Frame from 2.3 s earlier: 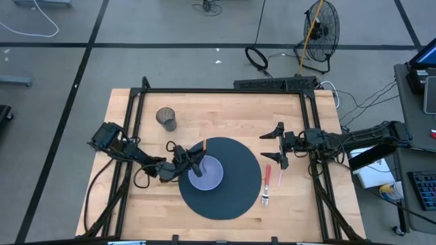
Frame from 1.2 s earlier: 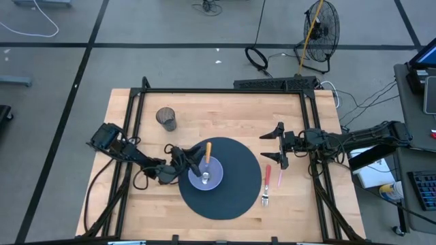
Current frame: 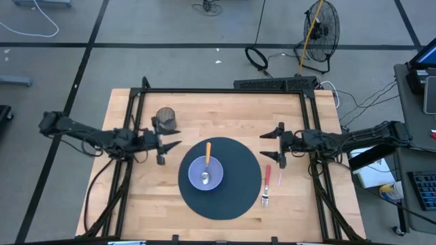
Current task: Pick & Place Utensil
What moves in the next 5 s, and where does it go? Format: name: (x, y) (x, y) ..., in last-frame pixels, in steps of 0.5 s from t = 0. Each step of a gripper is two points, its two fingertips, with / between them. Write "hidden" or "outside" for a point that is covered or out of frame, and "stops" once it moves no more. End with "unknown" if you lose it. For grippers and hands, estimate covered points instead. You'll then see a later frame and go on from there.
red-handled fork: (266, 185) (266, 185) (266, 185) (266, 185) (266, 185) (266, 185) (268, 185) (270, 185) (273, 186) stops
robot's left gripper: (181, 133)/(182, 141) (173, 131)/(175, 139) (176, 144)/(175, 152) (177, 149)/(175, 158) stops
robot's right gripper: (259, 151)/(260, 137) (253, 155)/(257, 142) (253, 159)/(261, 149) (263, 167)/(275, 162) (264, 173)/(276, 168) (265, 172)/(274, 168) (265, 171)/(273, 168) (267, 174)/(274, 170) (272, 174)/(276, 172) stops

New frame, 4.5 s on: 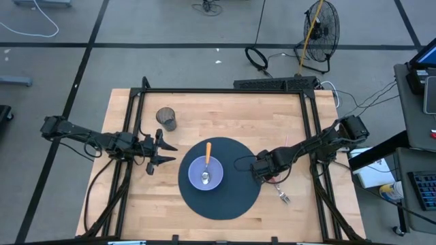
red-handled fork: (276, 185) (276, 185) (276, 185) (277, 184) (277, 184) (272, 166) (271, 167) (270, 167) (266, 163) (248, 155) (233, 157)
pink straw: (283, 161) (283, 161) (283, 161) (283, 160) (283, 159) (289, 147) stops
robot's right gripper: (273, 173)/(276, 170) (272, 175)/(278, 171) (273, 175)/(278, 172) (274, 173)/(276, 171) (273, 171)/(275, 169) (270, 164)/(272, 162) (267, 161)/(269, 160) (264, 163)/(265, 161) (259, 156)/(261, 154) (242, 147)/(243, 145) (225, 147)/(225, 144)

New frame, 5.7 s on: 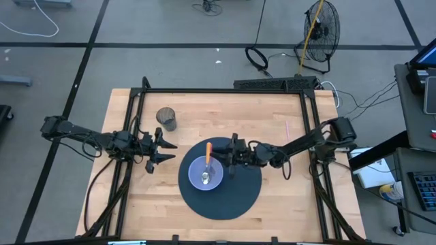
red-handled fork: (212, 160) (210, 162) (210, 162) (210, 162) (209, 163) (208, 163) (207, 164) (199, 167) stops
robot's left gripper: (177, 148)/(175, 156) (177, 148)/(175, 156) (177, 148)/(175, 156) (177, 148)/(175, 156) (177, 146)/(176, 154) (177, 146)/(176, 154) (177, 146)/(176, 154) (177, 145)/(176, 153) (177, 145)/(176, 152) (170, 123)/(174, 129) (171, 123)/(174, 130)
robot's right gripper: (210, 153)/(210, 150) (209, 155)/(209, 153) (209, 155)/(209, 153) (209, 155)/(209, 153) (207, 157)/(207, 155) (206, 155)/(207, 153) (206, 156)/(208, 152) (206, 159)/(207, 153) (215, 165)/(215, 158) (239, 162)/(239, 155) (252, 165)/(251, 158)

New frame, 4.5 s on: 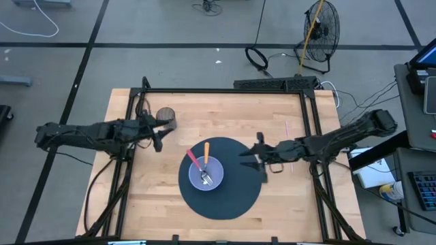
gray translucent cup: (166, 119) (166, 119) (166, 119) (166, 119) (166, 119) (169, 119) (184, 112) (213, 101) (219, 109) (226, 116) (229, 119)
robot's left gripper: (170, 123)/(174, 129) (171, 123)/(174, 130) (172, 122)/(175, 129) (164, 117)/(167, 124) (165, 121)/(168, 127) (168, 126)/(168, 127) (185, 122)/(186, 122) (210, 109)/(210, 109) (223, 106)/(223, 106) (227, 120)/(227, 120) (229, 124)/(229, 126)
robot's right gripper: (239, 162)/(239, 155) (252, 165)/(251, 158) stops

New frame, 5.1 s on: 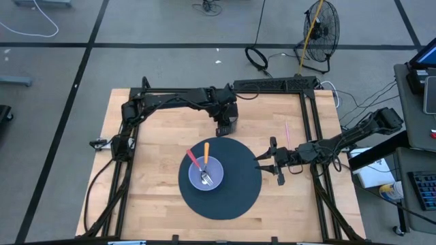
gray translucent cup: (229, 119) (229, 119) (229, 119) (229, 119) (229, 119) (229, 119) (229, 119) (230, 119) (232, 119) (236, 119) (240, 125)
robot's left gripper: (229, 124)/(229, 126) (229, 125)/(229, 126) (227, 114)/(227, 119) (198, 119)/(197, 126) (178, 126)/(177, 133) stops
robot's right gripper: (255, 166)/(254, 159) (255, 166)/(254, 159) (254, 162)/(253, 155) (247, 139)/(248, 132) (228, 129)/(229, 123) (226, 125)/(226, 118) (226, 126)/(227, 118) (230, 126)/(231, 120) (231, 124)/(231, 123) (235, 124)/(235, 124) (240, 130)/(240, 130)

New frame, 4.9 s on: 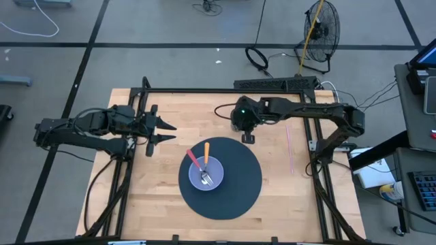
gray translucent cup: (240, 120) (241, 141) (239, 161) (240, 165) stops
robot's right gripper: (238, 127)/(238, 127) (241, 149)/(241, 149) (240, 168)/(240, 168) (240, 175)/(240, 174) (240, 175)/(240, 175) (242, 176)/(241, 174) (242, 177)/(240, 170) (258, 152)/(260, 143) (269, 144)/(271, 136) (279, 141)/(283, 134) (285, 132)/(291, 128)

